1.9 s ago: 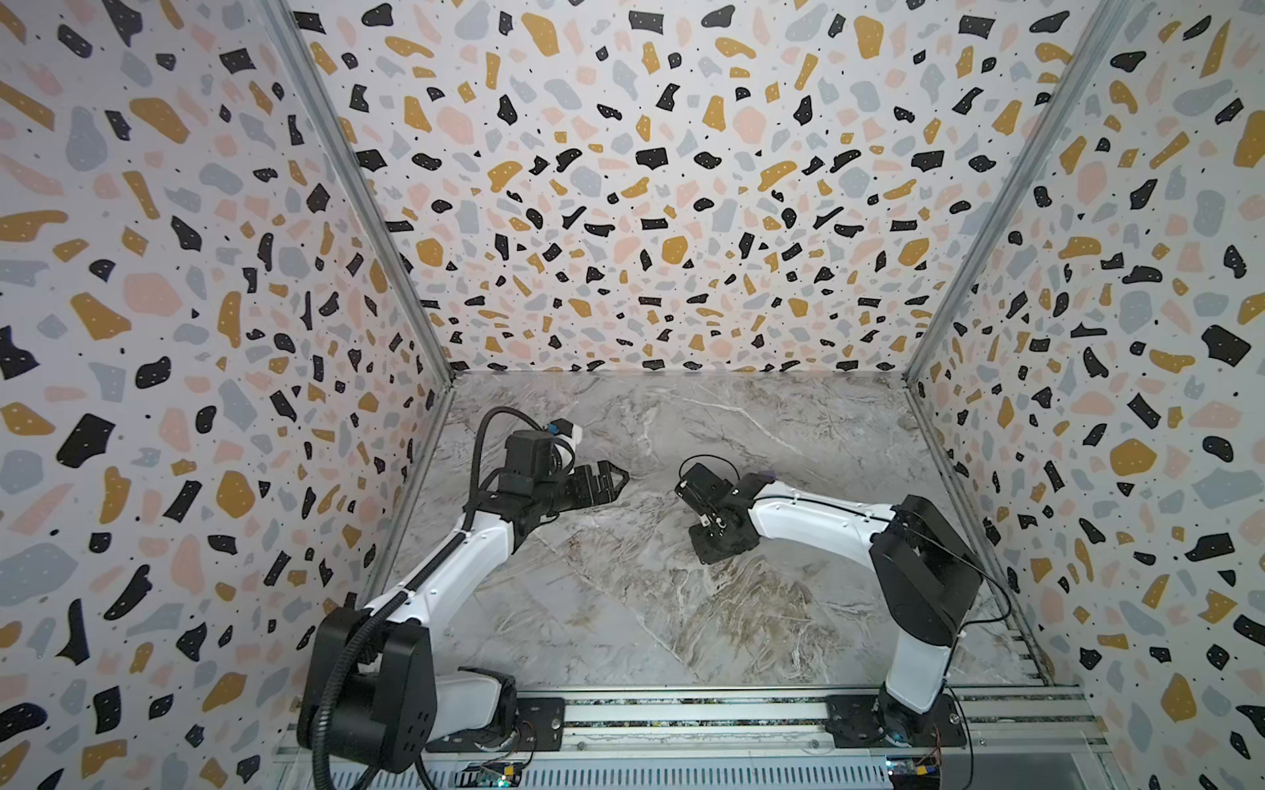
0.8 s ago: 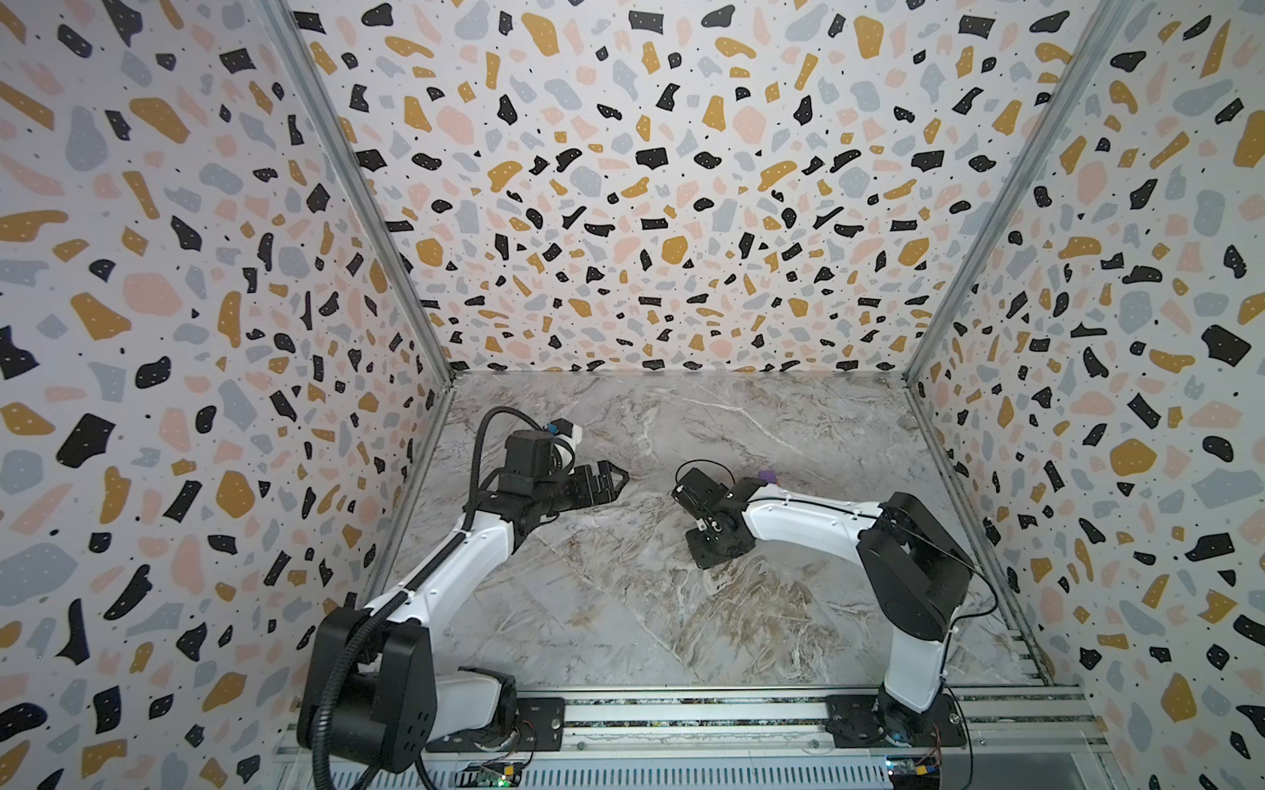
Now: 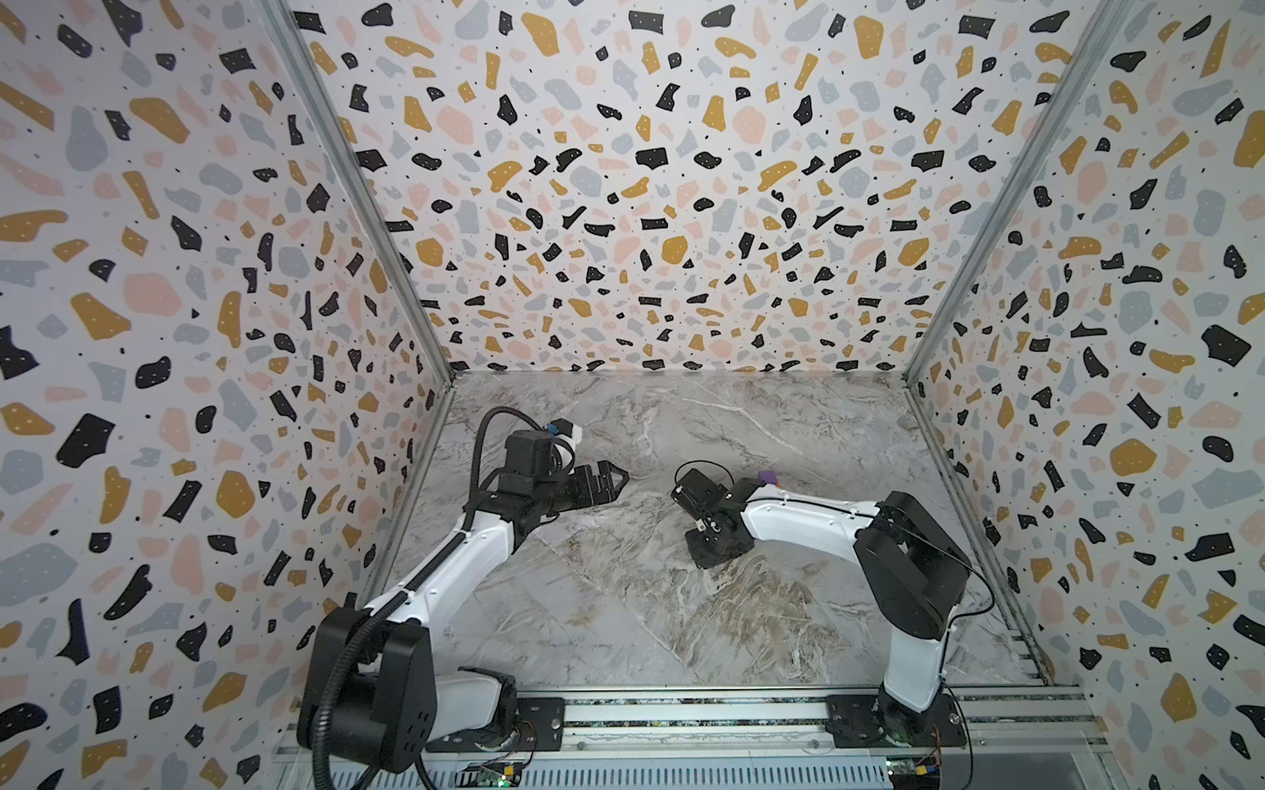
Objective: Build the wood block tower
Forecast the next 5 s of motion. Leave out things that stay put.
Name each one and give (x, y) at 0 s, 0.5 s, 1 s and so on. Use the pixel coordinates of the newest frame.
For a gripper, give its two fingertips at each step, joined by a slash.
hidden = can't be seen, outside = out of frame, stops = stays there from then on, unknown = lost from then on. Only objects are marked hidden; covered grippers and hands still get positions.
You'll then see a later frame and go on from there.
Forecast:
robot's right gripper: (702, 559)/(716, 554) (703, 545)/(717, 541) (720, 502)/(735, 499) (737, 463)/(752, 461) (750, 450)/(765, 449) (763, 462)/(778, 462) (763, 465)/(778, 464) stops

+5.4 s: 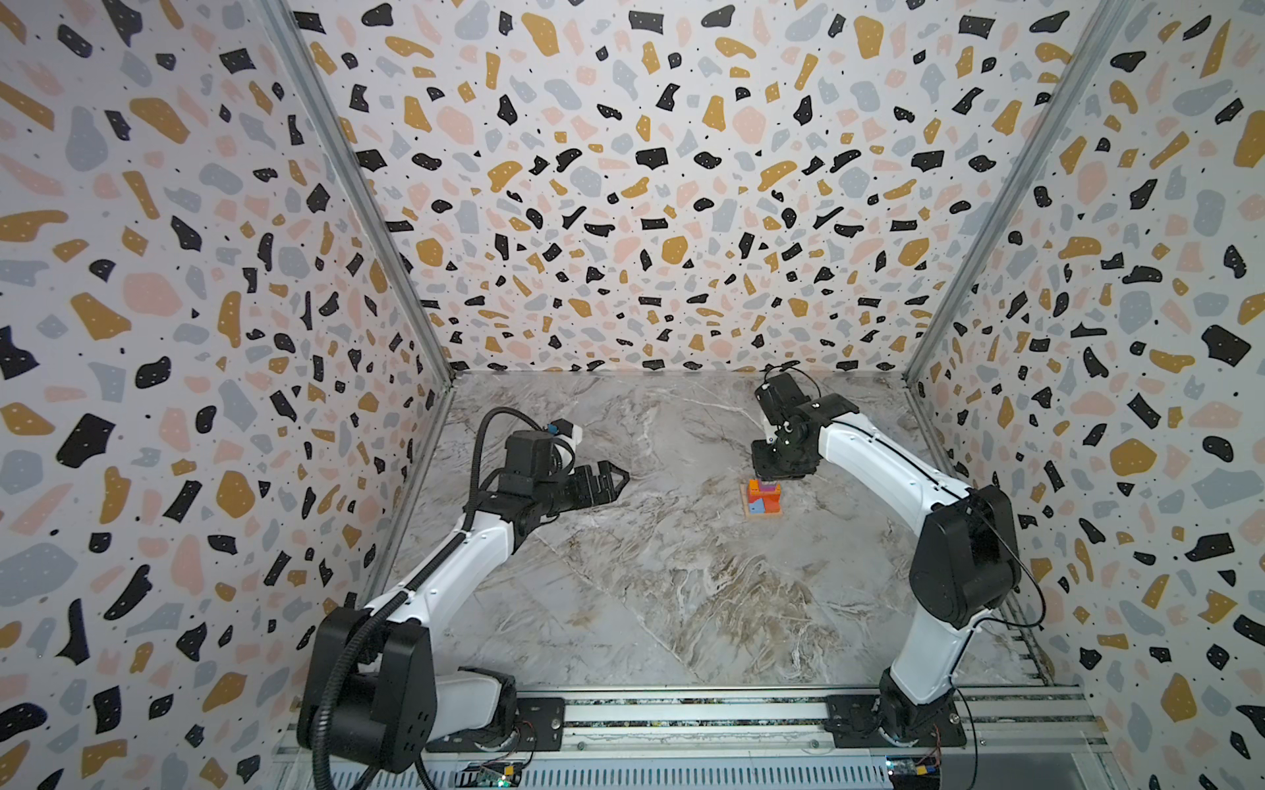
robot's left gripper: (589, 486)/(627, 477) (589, 486)/(627, 477) (589, 486)/(627, 477) (589, 486)/(627, 477) (589, 486)/(627, 477) (589, 486)/(627, 477) (589, 486)/(627, 477) (588, 486)/(627, 477) (559, 476)/(603, 465) (510, 471)/(562, 469) (491, 495)/(544, 491)
robot's right gripper: (761, 474)/(776, 474) (761, 475)/(776, 474) (762, 475)/(776, 474) (762, 474)/(777, 474) (762, 474)/(776, 474) (760, 475)/(777, 474) (758, 475)/(780, 474) (750, 453)/(792, 451) (793, 434)/(844, 436) (839, 467)/(890, 478) (850, 480)/(902, 490)

